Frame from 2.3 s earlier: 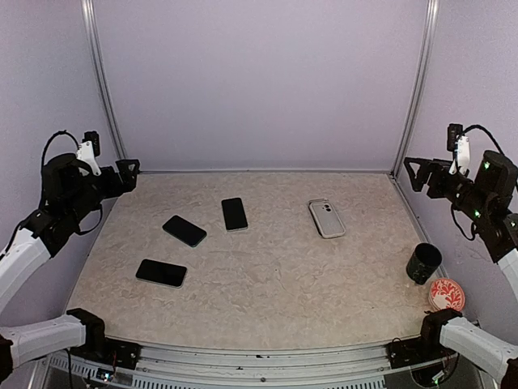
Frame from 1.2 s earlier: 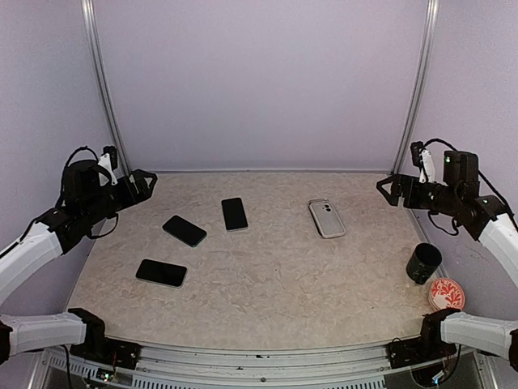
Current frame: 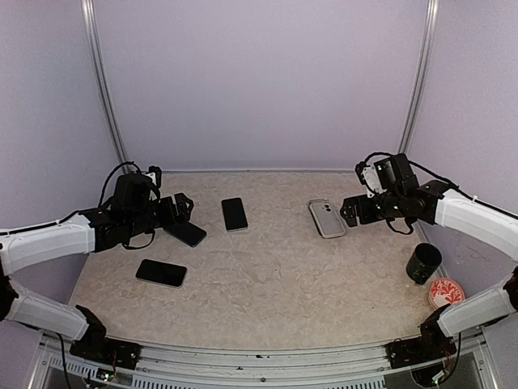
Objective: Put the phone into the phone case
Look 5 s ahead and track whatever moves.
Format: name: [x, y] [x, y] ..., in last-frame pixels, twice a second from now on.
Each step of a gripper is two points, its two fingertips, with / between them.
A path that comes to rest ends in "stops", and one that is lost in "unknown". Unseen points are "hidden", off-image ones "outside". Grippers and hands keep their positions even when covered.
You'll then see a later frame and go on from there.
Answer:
clear phone case: [327, 219] [327, 219] [327, 219] [327, 219] [327, 219] [327, 219] [327, 219] [329, 219] [332, 220] [334, 237] [337, 255]
robot's left gripper: [163, 210]/[192, 203] [167, 213]/[196, 208] [167, 213]/[197, 208] [166, 210]/[195, 204] [166, 213]/[195, 208] [164, 218]/[194, 213] [164, 219]/[194, 214] [165, 221]/[194, 216] stops
robot's right gripper: [341, 213]/[370, 206] [333, 226]/[361, 218] [327, 221]/[353, 212] [334, 211]/[354, 206] [330, 203]/[345, 200] [333, 209]/[342, 206] [334, 209]/[340, 207] [334, 209]/[334, 209] [337, 209]/[338, 209] [346, 214]/[346, 214] [343, 245]/[344, 245]

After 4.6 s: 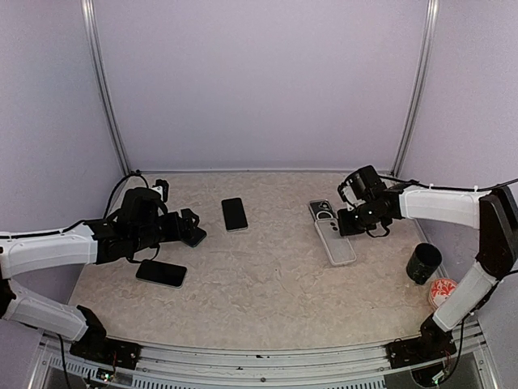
clear phone case: [335, 241] [338, 260] [337, 267] [337, 267] [336, 267] [327, 267] [310, 260] [307, 250] stops
robot's left gripper: [168, 223]/[198, 219] [168, 224]/[197, 220] [166, 227]/[195, 223] [165, 229]/[195, 225] [165, 228]/[194, 224] [164, 228]/[194, 223] [162, 230]/[191, 222] [160, 245]/[188, 236] [187, 213]/[218, 204] [204, 220]/[234, 216] [211, 225]/[240, 220]
robot's right gripper: [342, 227]/[342, 227] [343, 246]/[344, 246] [342, 253]/[345, 253] [339, 259]/[352, 258] [338, 272]/[355, 271] [323, 283]/[340, 280] [284, 277]/[304, 273] [268, 263]/[289, 256] [274, 239]/[303, 230] [293, 243]/[322, 235] [294, 245]/[324, 237]

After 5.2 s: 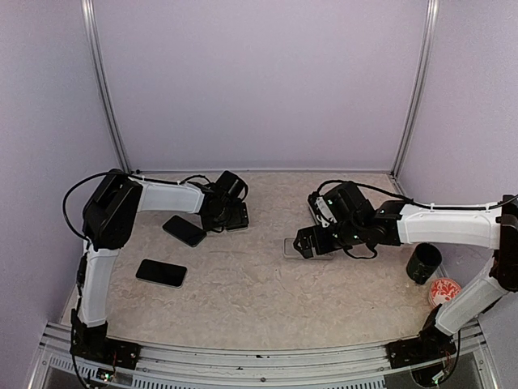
black phone: [234, 214] [234, 214] [236, 214] [238, 220] [238, 228] [240, 238] [249, 254] [250, 261] [252, 264] [262, 268] [272, 273]
robot's left gripper: [214, 225]/[242, 219] [220, 222]/[248, 216] [219, 224]/[247, 220] [222, 224]/[243, 222] [221, 228]/[243, 227] [225, 243]/[247, 247] [229, 261]/[252, 270] [227, 268]/[249, 279] [231, 267]/[252, 280] [240, 272]/[261, 288] [247, 275]/[267, 294]
robot's right gripper: [295, 245]/[324, 238] [295, 246]/[324, 238] [295, 245]/[325, 237] [296, 245]/[325, 237] [296, 245]/[325, 237] [297, 244]/[326, 236] [297, 241]/[325, 234] [289, 243]/[314, 237] [283, 250]/[306, 244] [279, 251]/[301, 247] [279, 257]/[300, 252]

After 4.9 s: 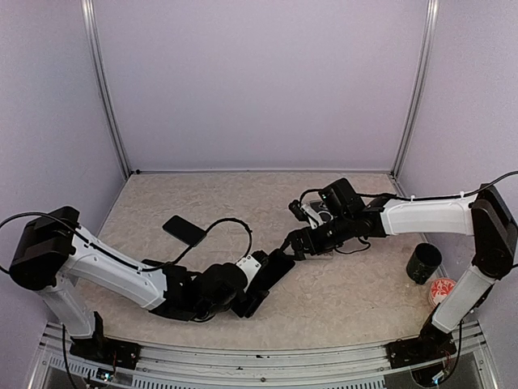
black phone: [270, 272] [277, 274] [278, 272] [277, 272] [276, 273] [280, 266] [286, 243] [293, 228] [292, 229] stops
robot's left gripper: [246, 274]/[266, 293] [251, 276]/[271, 297] [251, 274]/[271, 295] [251, 274]/[271, 295] [255, 275]/[267, 287] [235, 255]/[264, 273] [244, 245]/[264, 254] [258, 247]/[268, 251] [274, 239]/[280, 240] [281, 235]/[285, 235] [281, 235]/[284, 235]
robot's right gripper: [279, 254]/[300, 250] [277, 260]/[294, 257] [277, 265]/[285, 264] [281, 263]/[284, 264] [283, 266]/[284, 266] [288, 256]/[289, 257] [299, 235]/[300, 235] [309, 223]/[309, 222] stops

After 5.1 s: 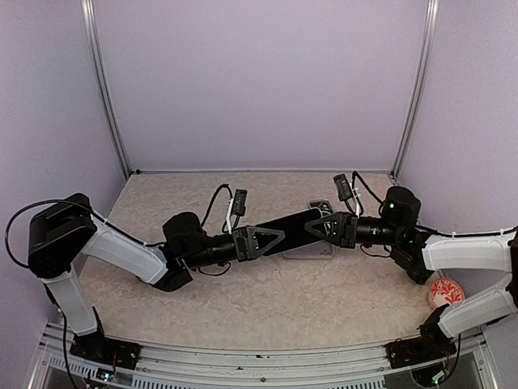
black phone: [291, 232] [290, 231] [285, 235] [280, 240] [278, 240] [285, 230] [290, 238] [291, 239] stops
robot's left gripper: [281, 235]/[284, 235] [283, 235]/[283, 235] [283, 243]/[284, 243] [274, 249]/[276, 249] [273, 239]/[275, 239] [282, 232]/[283, 231] [285, 240]/[286, 239] [286, 233]/[287, 233] [287, 239]/[289, 238] [289, 240]/[291, 239] [291, 241]/[292, 240]
robot's right gripper: [306, 225]/[306, 225] [306, 225]/[306, 224] [305, 227]/[308, 225] [314, 223]/[322, 223] [319, 232]/[333, 234] [321, 239]/[340, 242] [326, 236]/[348, 241] [324, 238]/[346, 244] [320, 243]/[341, 249] [316, 241]/[336, 246] [314, 241]/[333, 246]

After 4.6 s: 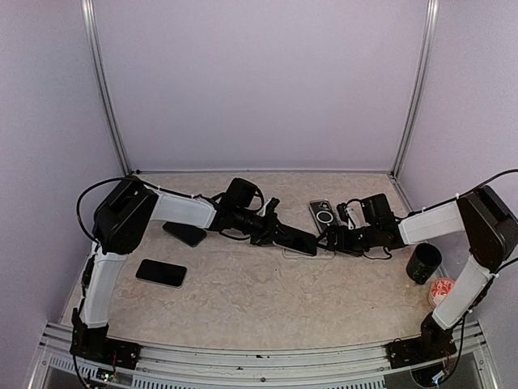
black phone: [294, 239] [296, 240] [297, 241] [299, 243] [299, 245] [297, 246] [295, 247] [292, 248] [288, 250] stops
clear phone case: [308, 249] [307, 249] [305, 250] [300, 251] [297, 254] [295, 254] [293, 254] [290, 254] [287, 256] stops
robot's left gripper: [289, 240]/[291, 239] [291, 242]/[293, 241] [293, 242]/[294, 241] [293, 244]/[294, 243] [292, 247]/[293, 245] [287, 249]/[289, 247] [287, 249]/[288, 247] [285, 250]/[286, 248] [282, 252]/[283, 250] [279, 255]/[280, 253] [278, 256]/[279, 254]
robot's right gripper: [316, 242]/[336, 247] [314, 241]/[333, 246] [310, 243]/[329, 247] [307, 243]/[326, 247] [302, 244]/[322, 248] [300, 247]/[320, 251] [298, 250]/[318, 253] [295, 252]/[315, 254] [293, 253]/[312, 256] [293, 255]/[311, 258] [301, 248]/[318, 252]

